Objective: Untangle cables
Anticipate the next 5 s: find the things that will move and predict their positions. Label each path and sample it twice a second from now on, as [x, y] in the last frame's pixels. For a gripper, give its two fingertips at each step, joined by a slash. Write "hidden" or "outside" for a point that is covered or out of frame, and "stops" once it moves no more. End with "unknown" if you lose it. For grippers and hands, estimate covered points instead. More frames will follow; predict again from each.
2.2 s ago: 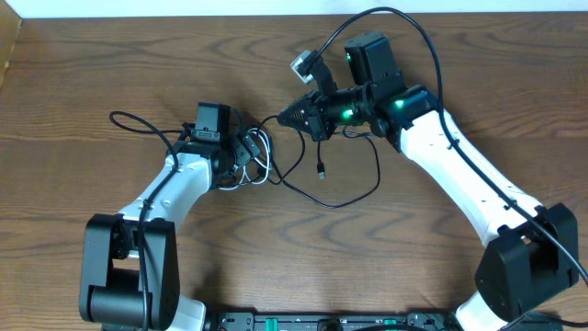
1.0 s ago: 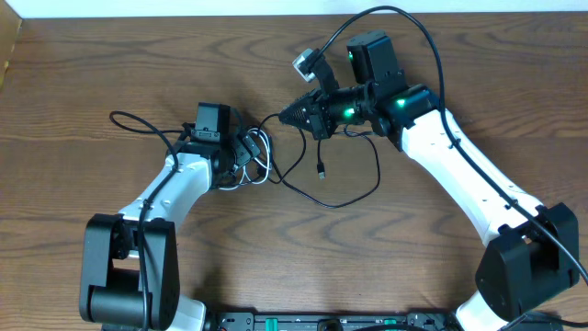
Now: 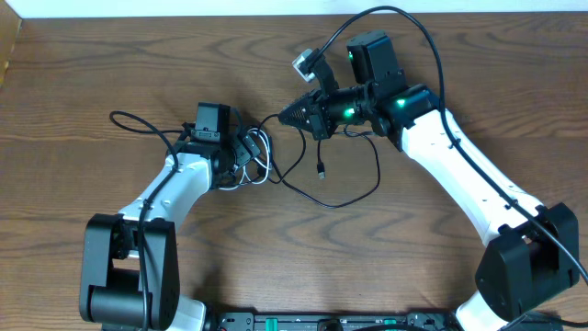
white cable: [253, 164] [252, 157] [251, 150] [250, 149] [250, 148] [252, 148] [246, 148] [247, 151] [249, 153] stops
black cable: [275, 145] [278, 141] [281, 136] [283, 134] [286, 132] [287, 133] [295, 120] [320, 179] [334, 227] [336, 232] [336, 232]
black cable: [326, 167] [319, 162] [311, 157] [309, 156] [309, 156] [309, 156] [302, 159] stops
robot's left gripper: [219, 171]/[251, 147] [219, 159]/[249, 137] [236, 132]/[237, 131] [245, 147]/[254, 140] [245, 143]/[257, 136] [245, 148]/[246, 147] [225, 158]/[226, 157] [225, 158]/[226, 157] [224, 158]/[225, 157] [222, 161]/[232, 154] [218, 165]/[238, 151]
robot's right gripper: [281, 118]/[281, 118] [283, 111]/[283, 111] [293, 103]/[293, 103] [292, 103]/[292, 103] [292, 104]/[292, 104] [292, 105]/[292, 105] [309, 83]/[309, 83] [342, 68]/[342, 68] [403, 62]/[406, 56] [351, 101]/[364, 94] [306, 146]/[327, 132]

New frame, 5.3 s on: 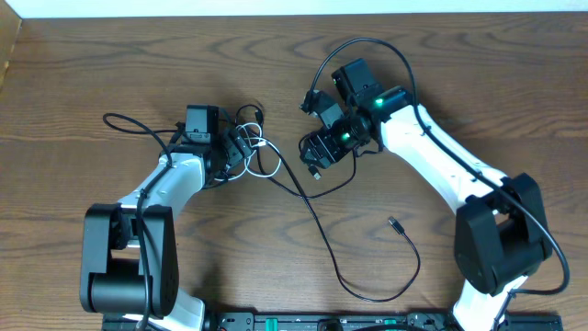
white cable: [254, 154] [254, 154] [254, 154] [254, 154] [254, 154] [252, 154] [251, 154] [250, 151] [251, 150] [271, 149] [277, 149]
black cable: [336, 232] [336, 232] [336, 232] [336, 232] [336, 232] [340, 231] [340, 230] [350, 177] [345, 121] [361, 115] [362, 125]
black cable: [302, 157] [302, 157] [302, 157] [302, 157] [302, 156] [302, 154] [302, 154] [302, 154] [307, 155] [321, 157] [322, 158]
robot's left gripper: [213, 168]/[243, 147] [212, 169]/[244, 146] [212, 169]/[244, 146] [212, 169]/[244, 146] [212, 169]/[244, 146] [210, 169]/[242, 146] [210, 169]/[242, 146] [210, 169]/[242, 147] [206, 150]/[236, 126] [212, 150]/[242, 128] [254, 149]/[282, 141]
robot's right gripper: [303, 158]/[321, 144] [300, 164]/[327, 142] [295, 179]/[309, 165] [293, 192]/[300, 184] [293, 193]/[297, 189] [295, 190]/[295, 190] [293, 185]/[293, 185] [307, 119]/[307, 119] [362, 65]/[362, 65] [365, 67]/[365, 67] [357, 68]/[357, 68]

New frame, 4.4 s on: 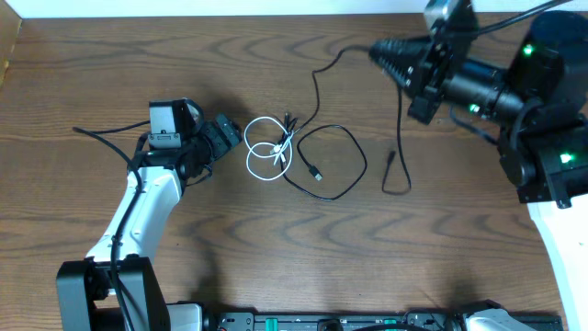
white cable: [270, 149] [277, 149] [277, 148] [276, 146] [269, 147] [257, 151] [257, 147] [263, 138] [265, 140] [265, 141] [260, 141]
black cable: [360, 113] [362, 125] [363, 126] [363, 127] [360, 127] [355, 127] stops
robot's left gripper: [209, 151]/[239, 128] [244, 149]/[270, 138] [270, 150]/[308, 151] [277, 153]/[316, 161] [277, 153]/[287, 154] [247, 154]/[249, 153] [230, 158]/[251, 148] [249, 151]/[271, 143] [254, 156]/[282, 153] [260, 143]/[291, 145] [258, 145]/[275, 145]
robot's right gripper: [370, 54]/[370, 54] [357, 67]/[357, 67] stops

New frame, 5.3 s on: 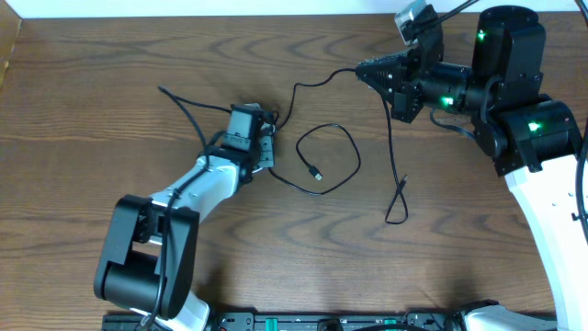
white cable: [255, 142] [238, 140] stops
black cable: [354, 126] [398, 96] [447, 77] [466, 121] [492, 144] [507, 155] [508, 156] [508, 156] [509, 146] [530, 128] [540, 120]
robot's left gripper: [254, 147]/[261, 147] [244, 148]/[246, 148] [239, 152]/[256, 146] [236, 153]/[260, 145] [236, 153]/[260, 145] [235, 153]/[259, 145] [234, 154]/[258, 146] [234, 154]/[258, 146] [234, 155]/[258, 147] [234, 155]/[258, 147] [239, 148]/[259, 141]
robot's right gripper: [358, 71]/[358, 71] [421, 32]/[421, 32] [471, 6]/[471, 6] [536, 57]/[536, 57] outside [572, 108]/outside [459, 132]/[488, 141] [433, 189]/[449, 192] [434, 157]/[434, 157] [474, 117]/[474, 117] [485, 107]/[523, 116]

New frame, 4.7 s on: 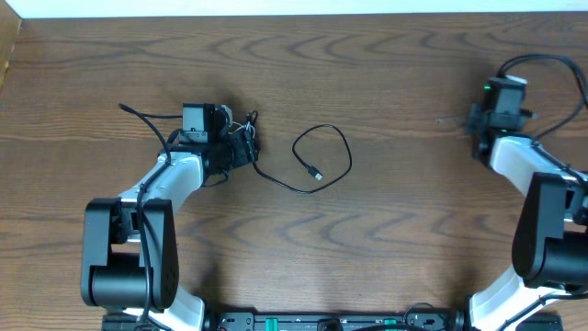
white cable: [236, 140] [236, 140] [236, 141] [235, 141] [246, 142] [261, 142] [265, 144] [269, 145] [265, 145] stops
robot's left gripper: [234, 155]/[258, 147] [240, 141]/[257, 135] [236, 149]/[247, 145] [227, 160]/[228, 159] [213, 161]/[217, 159] [208, 166]/[227, 153] [228, 157]/[254, 147] [240, 153]/[268, 147] [242, 154]/[255, 151] [231, 149]/[233, 148] [228, 146]/[230, 145]
robot's right gripper: [490, 112]/[504, 116] [464, 89]/[502, 95] [387, 103]/[406, 101] [340, 118]/[347, 115] [300, 131]/[315, 123] [272, 131]/[293, 117] [275, 138]/[294, 126] [273, 142]/[295, 131] [262, 142]/[282, 139] [254, 137]/[270, 135] [240, 147]/[261, 143]

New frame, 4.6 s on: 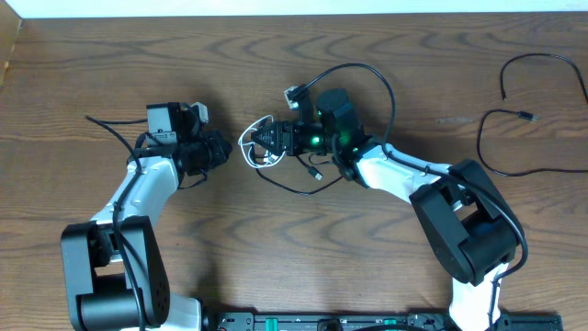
white cable: [262, 145] [262, 146] [262, 146] [262, 146] [261, 146] [260, 147] [260, 147] [257, 151] [254, 153] [254, 155] [254, 160]
robot's left gripper: [229, 147]/[231, 147] [227, 146]/[230, 145] [226, 146]/[229, 145] [225, 148]/[228, 147] [225, 148]/[228, 147] [224, 148]/[228, 146] [224, 148]/[228, 146] [224, 148]/[228, 146] [224, 148]/[228, 146] [224, 148]/[228, 146] [215, 149]/[220, 147]
robot's right gripper: [252, 137]/[269, 135] [240, 149]/[261, 143] [231, 141]/[247, 135] [232, 141]/[252, 132] [234, 149]/[255, 140] [249, 151]/[255, 148] [249, 153]/[252, 152] [240, 166]/[251, 157] [239, 167]/[254, 155] [243, 168]/[255, 158] [235, 180]/[246, 166]

